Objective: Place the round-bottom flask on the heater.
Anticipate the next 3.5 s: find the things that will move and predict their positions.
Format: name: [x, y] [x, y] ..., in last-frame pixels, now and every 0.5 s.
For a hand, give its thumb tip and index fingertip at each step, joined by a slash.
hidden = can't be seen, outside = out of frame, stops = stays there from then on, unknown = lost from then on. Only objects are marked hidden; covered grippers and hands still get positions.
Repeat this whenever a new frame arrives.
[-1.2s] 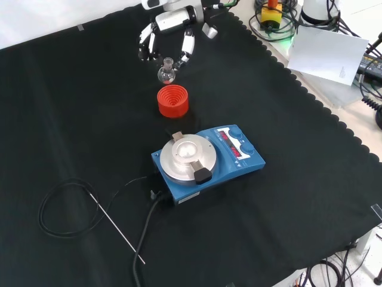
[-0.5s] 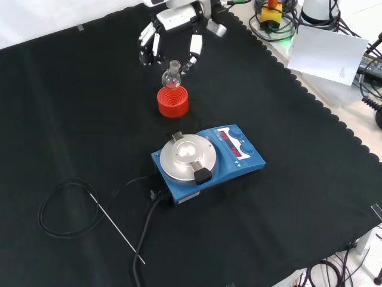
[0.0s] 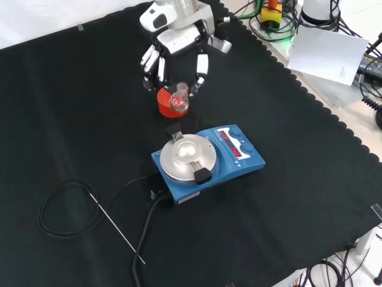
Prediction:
clear glass round-bottom flask: [180, 99] [182, 113] [185, 127] [188, 142] [188, 143] [187, 145] stops
white and black robot hand: [191, 95]/[170, 89] [194, 108]/[173, 105] [196, 122]/[176, 120] [199, 135]/[180, 136] [197, 136]/[178, 137] [196, 133]/[171, 137] [199, 126]/[168, 131] [214, 107]/[183, 109]

